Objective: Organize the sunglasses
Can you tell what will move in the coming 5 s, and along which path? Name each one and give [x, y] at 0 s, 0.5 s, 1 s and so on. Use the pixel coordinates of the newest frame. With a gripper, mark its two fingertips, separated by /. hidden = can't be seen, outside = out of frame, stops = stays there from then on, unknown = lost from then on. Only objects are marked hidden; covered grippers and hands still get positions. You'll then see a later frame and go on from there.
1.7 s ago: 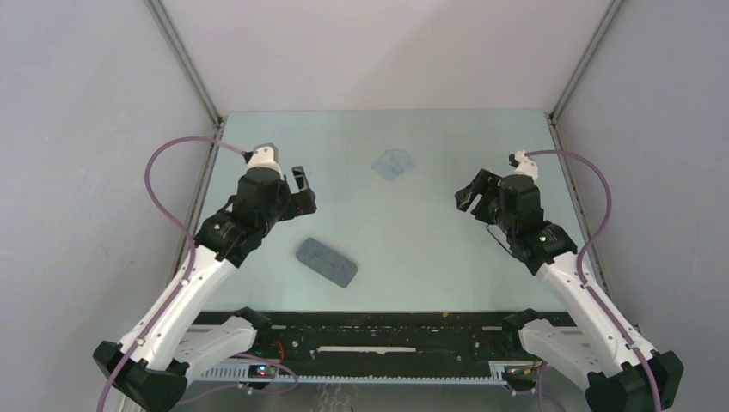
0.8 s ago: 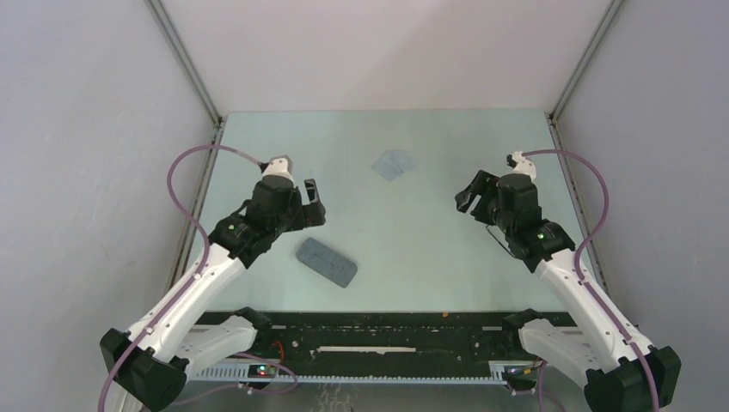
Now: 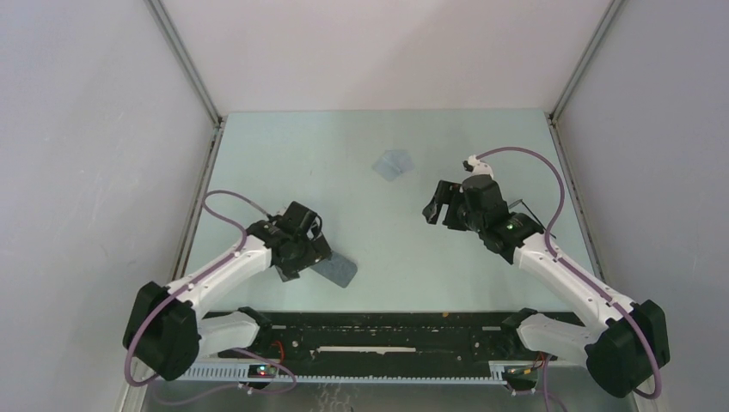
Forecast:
grey glasses case with green lining: [327, 263] [335, 261] [352, 254] [355, 253] [355, 253] [363, 247] [368, 230] [368, 208] [363, 202] [360, 199] [359, 197]
robot's left gripper: [300, 274]/[328, 258] [318, 265]/[345, 250] [344, 245]/[373, 236] [285, 220]/[313, 204] [264, 230]/[291, 211] [266, 231]/[293, 213] [317, 226]/[335, 213] [344, 203]/[352, 190] [352, 203]/[358, 188] [354, 193]/[355, 179] [356, 195]/[356, 180]
robot's right gripper: [425, 211]/[451, 215] [425, 213]/[451, 217] [424, 215]/[450, 219] [370, 236]/[399, 233] [344, 256]/[373, 249] [350, 256]/[367, 253] [370, 202]/[382, 207] [368, 203]/[373, 213] [365, 199]/[367, 211] [362, 194]/[361, 207] [360, 194]/[358, 209]

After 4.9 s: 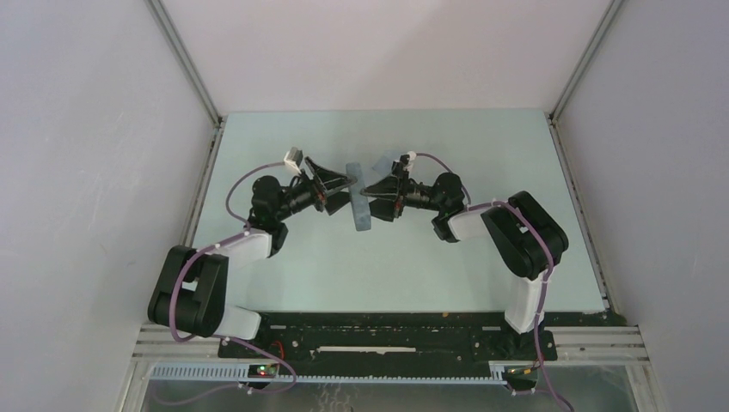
grey glasses case with green lining: [359, 197] [358, 199] [357, 201] [356, 197] [354, 192] [352, 191] [352, 191] [350, 191] [349, 190] [349, 189] [346, 184]
robot's left gripper: [355, 194]/[356, 179] [356, 195]/[356, 182] [355, 198]/[356, 185] [354, 201]/[356, 187] [352, 188]/[351, 174] [352, 187]/[348, 174] [351, 187]/[347, 174] [350, 187]/[346, 174] [349, 186]/[345, 173] [346, 186]/[342, 173] [340, 182]/[336, 171]

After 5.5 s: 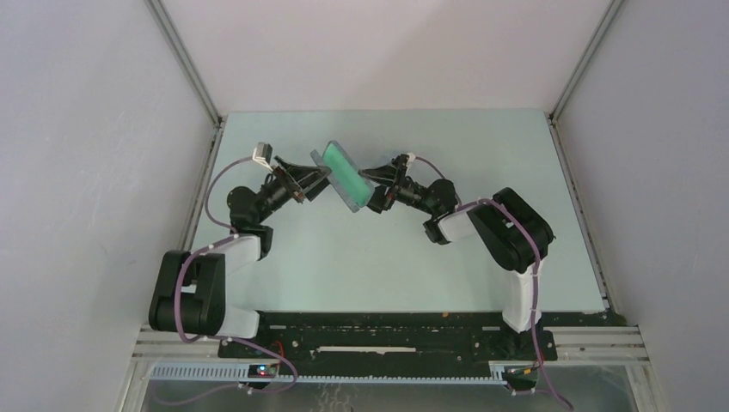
grey glasses case with green lining: [343, 176] [343, 175] [343, 175] [346, 182] [352, 195] [354, 197] [355, 199] [355, 200] [358, 202] [364, 202] [346, 194]
robot's left gripper: [334, 176]/[331, 169] [331, 177]/[329, 172] [332, 179]/[330, 175] [334, 183]/[333, 184] [338, 187]/[335, 189] [340, 190]/[337, 189] [341, 192]/[337, 190] [340, 191]/[336, 188] [342, 194]/[338, 189] [328, 195]/[328, 184] [283, 204]/[299, 186]
robot's right gripper: [358, 174]/[351, 192] [360, 170]/[352, 187] [362, 168]/[354, 185] [363, 170]/[359, 179] [373, 168]/[368, 182] [392, 172]/[394, 182] [370, 204]/[373, 208] [368, 202]/[368, 203] [372, 203]/[373, 204] [384, 206]/[387, 206] [361, 189]/[364, 188]

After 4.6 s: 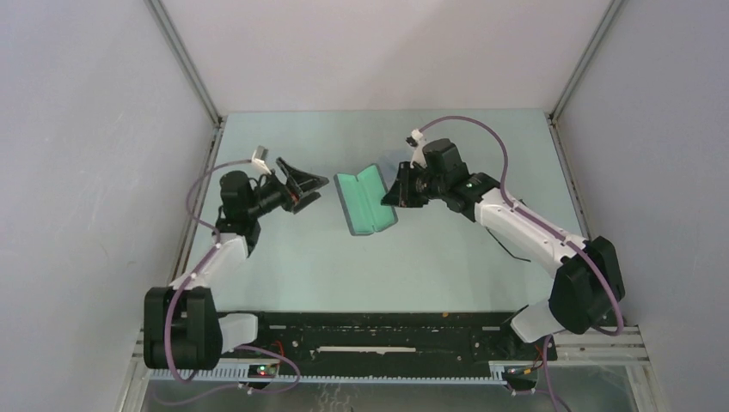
grey glasses case with green lining: [366, 200] [339, 191] [341, 207] [342, 214] stops
light blue cleaning cloth: [393, 165] hidden [393, 165] hidden [393, 165] [393, 165] [393, 165] [393, 165] [396, 170] [415, 207] [425, 220]
robot's left gripper: [319, 193]/[326, 180] [278, 213]/[294, 193] [284, 216]/[300, 197] [286, 216]/[302, 197] [286, 215]/[301, 196] [294, 221]/[314, 205] [301, 205]/[328, 198] [293, 206]/[321, 199] [290, 206]/[318, 198] [303, 216]/[332, 210] [342, 218]/[372, 219]
robot's right gripper: [383, 202]/[386, 202] [355, 188]/[359, 187] [353, 196]/[356, 194] [352, 207]/[360, 198] [369, 190]/[387, 180] [449, 199]/[469, 202] [435, 187]/[455, 190] [396, 163]/[413, 163] [403, 169]/[403, 169] [428, 215]/[429, 215] [444, 219]/[459, 223]

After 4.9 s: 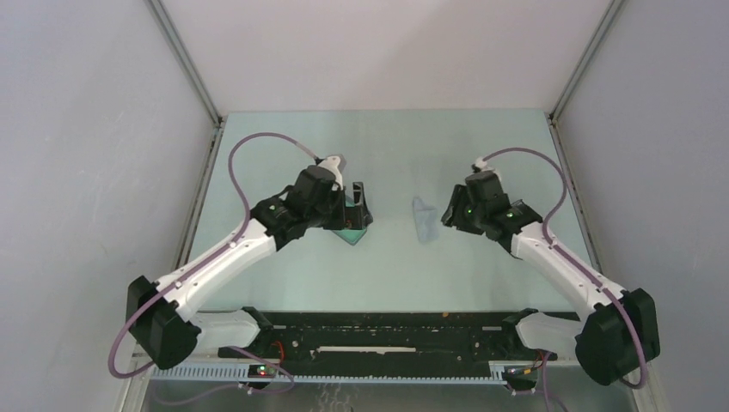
light blue cleaning cloth: [425, 220] [425, 220] [424, 218] [424, 217] [424, 217] [424, 220] [435, 234] stops
robot's left gripper: [341, 218]/[371, 218] [353, 217]/[383, 217] [353, 217]/[383, 216] [353, 217]/[383, 217] [355, 219]/[385, 219] [360, 211]/[390, 212] [368, 219]/[398, 221] [405, 243]/[428, 247] [417, 253]/[430, 252] [424, 251]/[434, 250] [424, 254]/[432, 254]
robot's right gripper: [443, 220]/[458, 224] [432, 238]/[439, 240] [432, 232]/[441, 235] [431, 229]/[434, 231] [434, 233]/[434, 233] [422, 223]/[422, 223] [458, 253]/[458, 253] [461, 252]/[461, 252] [460, 248]/[460, 248] stops

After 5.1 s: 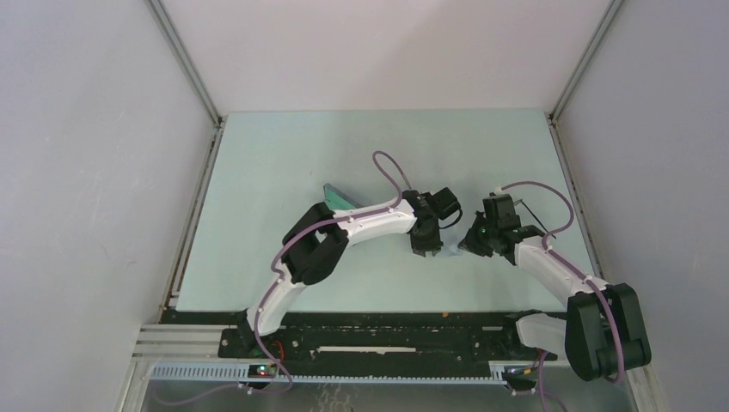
light blue cleaning cloth: [439, 238] [440, 239] [439, 239] [435, 240] [437, 241] [438, 241] [439, 242] [427, 204] [423, 204] [422, 244] [423, 250]
robot's left gripper: [426, 255]/[433, 254] [434, 254]/[434, 254] [425, 254]/[425, 254] [409, 257]/[409, 257] [421, 254]/[433, 253] [431, 252]/[435, 251] [432, 251]/[432, 251] [409, 206]/[409, 206] [403, 200]/[403, 200] [398, 257]/[398, 257] [390, 272]/[397, 272]
robot's right gripper: [461, 245]/[461, 245] [461, 246]/[461, 246] [460, 245]/[460, 245] [454, 252]/[454, 252] [458, 251]/[458, 251] [459, 250]/[459, 250] [458, 249]/[458, 249] [447, 207]/[447, 207] [445, 202]/[445, 202] [440, 258]/[440, 258] [440, 273]/[447, 275]

